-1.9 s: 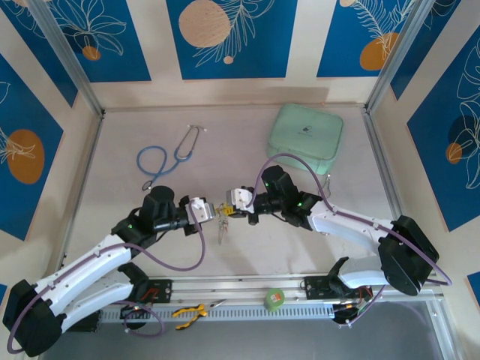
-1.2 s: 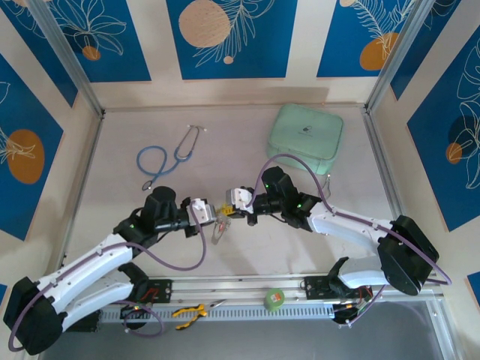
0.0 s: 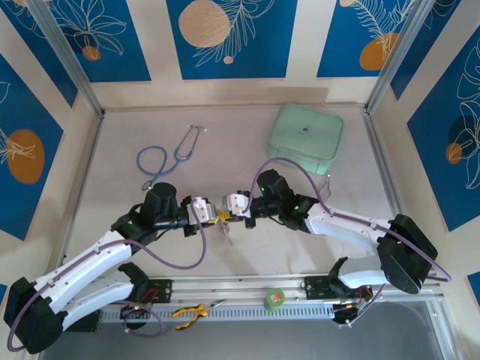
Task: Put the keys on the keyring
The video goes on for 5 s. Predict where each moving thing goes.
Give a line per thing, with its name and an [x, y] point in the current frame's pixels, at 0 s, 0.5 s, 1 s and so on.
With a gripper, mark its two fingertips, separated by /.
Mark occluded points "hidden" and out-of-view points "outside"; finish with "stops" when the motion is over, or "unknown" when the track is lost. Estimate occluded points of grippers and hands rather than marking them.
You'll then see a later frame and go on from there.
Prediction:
metal keyring plate with small rings: [225, 225] [223, 226] [221, 227] [217, 216] [209, 209] [202, 205] [203, 211] [201, 208] stops
robot's left gripper: [217, 211]/[218, 217] [217, 214]/[217, 215] [216, 215]/[217, 216] [213, 206]/[214, 207] [203, 192]/[203, 192] [200, 195]/[200, 195] [200, 196]/[200, 196] [200, 202]/[200, 202] stops
robot's right gripper: [220, 214]/[220, 214] [220, 214]/[220, 213] [220, 215]/[220, 215] [229, 201]/[230, 191] [212, 218]/[214, 207] [205, 214]/[209, 201] [202, 204]/[203, 203] [209, 206]/[209, 206] [208, 205]/[210, 201] [204, 212]/[206, 206] [205, 206]/[207, 200]

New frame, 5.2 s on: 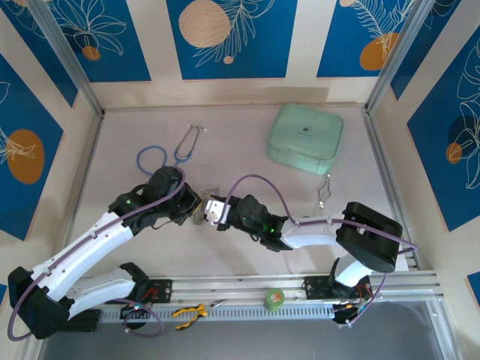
metal keyring plate with small rings: [204, 206] [203, 206] [205, 207] [211, 212] [213, 216] stops
robot's left gripper: [200, 203]/[200, 202] [200, 202]/[200, 202] [173, 180]/[190, 177] [198, 197]/[203, 208] [211, 202]/[212, 208] [212, 206]/[212, 207] [210, 205]/[210, 206] [210, 205]/[210, 205] [210, 203]/[211, 204] [211, 204]/[211, 205] [214, 205]/[214, 206]
robot's right gripper: [205, 204]/[206, 199] [204, 201]/[204, 201] [208, 198]/[208, 198] [214, 200]/[214, 200] [216, 207]/[216, 207] [221, 204]/[222, 197] [221, 208]/[222, 199] [218, 208]/[219, 200] [216, 205]/[217, 202] [219, 206]/[219, 206] [223, 203]/[224, 195]

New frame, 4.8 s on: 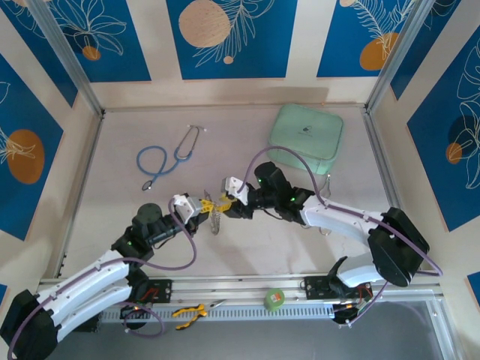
metal keyring plate with small rings: [213, 214] [220, 220] [218, 219] [219, 217] [218, 222] [219, 220] [218, 218] [219, 219] stops
robot's right gripper: [221, 207]/[222, 200] [221, 205]/[222, 198] [219, 207]/[219, 206] [221, 207]/[221, 207] [219, 210]/[219, 210] [227, 206]/[228, 198] [224, 207]/[225, 201] [225, 204]/[225, 204] [224, 205]/[224, 202] [224, 207]/[225, 201] [222, 207]/[222, 207]

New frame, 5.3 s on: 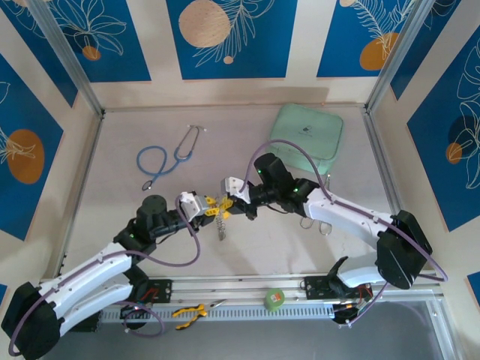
metal keyring plate with small rings: [220, 219] [221, 220] [221, 218] [221, 219] [211, 227] [220, 224] [221, 223] [220, 223] [224, 222] [221, 220] [221, 219]
robot's right gripper: [222, 207]/[222, 207] [223, 208]/[223, 201] [224, 212]/[225, 203] [225, 209]/[225, 209] [221, 209]/[221, 209] [226, 210]/[226, 205] [224, 210]/[224, 205] [225, 208]/[225, 208] [224, 208]/[224, 208] [229, 214]/[230, 207] [224, 211]/[225, 206]

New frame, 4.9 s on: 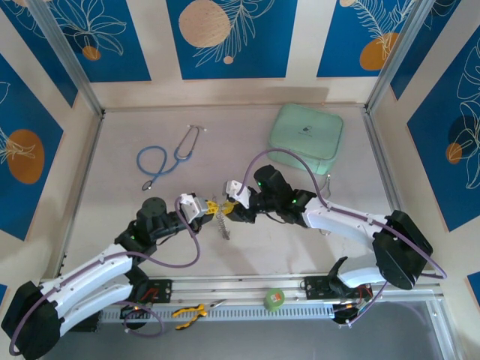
metal keyring plate with small rings: [221, 219] [219, 219] [220, 220] [219, 221] [221, 222] [220, 220] [220, 220] [220, 220] [224, 222] [213, 222] [188, 221]
key with red tag: hidden hidden hidden hidden hidden hidden hidden hidden hidden [206, 206] [186, 199]
key with yellow tag: [221, 211] [223, 210] [222, 209] [222, 210] [222, 213] [222, 214] [222, 214] [224, 210] [226, 208] [217, 207] [190, 201]
robot's left gripper: [218, 206]/[218, 207] [218, 206]/[218, 207] [218, 207]/[218, 207] [219, 208]/[219, 208] [219, 208]/[219, 208] [219, 208]/[219, 209] [219, 208]/[219, 208] [219, 208]/[219, 208] [218, 209]/[218, 209] [190, 180]/[212, 202] [127, 176]/[160, 174]
robot's right gripper: [224, 212]/[225, 206] [224, 210]/[225, 205] [225, 207]/[225, 207] [224, 209]/[224, 209] [224, 209]/[225, 205] [226, 218]/[227, 210] [224, 217]/[225, 209] [222, 210]/[223, 207] [228, 207]/[228, 207] [225, 205]/[225, 204] [195, 201]/[195, 200]

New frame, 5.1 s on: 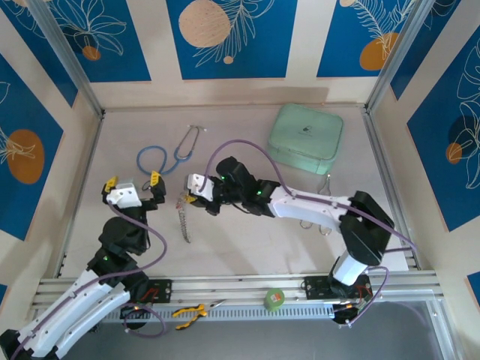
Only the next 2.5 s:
metal keyring plate with small rings: [183, 221] [197, 228] [221, 227] stops
key with red tag: [182, 197] [203, 204] hidden [250, 212] stops
key with yellow tag: [185, 200] [215, 209] hidden [258, 220] stops
robot's left gripper: [120, 177]/[153, 172] [124, 178]/[157, 172] [135, 176]/[167, 174] [136, 177]/[166, 175] [133, 181]/[161, 180] [142, 175]/[168, 177]
robot's right gripper: [189, 197]/[189, 197] [222, 209]/[223, 209] [255, 220]/[255, 218] [265, 196]/[270, 188] [310, 178]/[322, 177] [308, 168]/[318, 167]

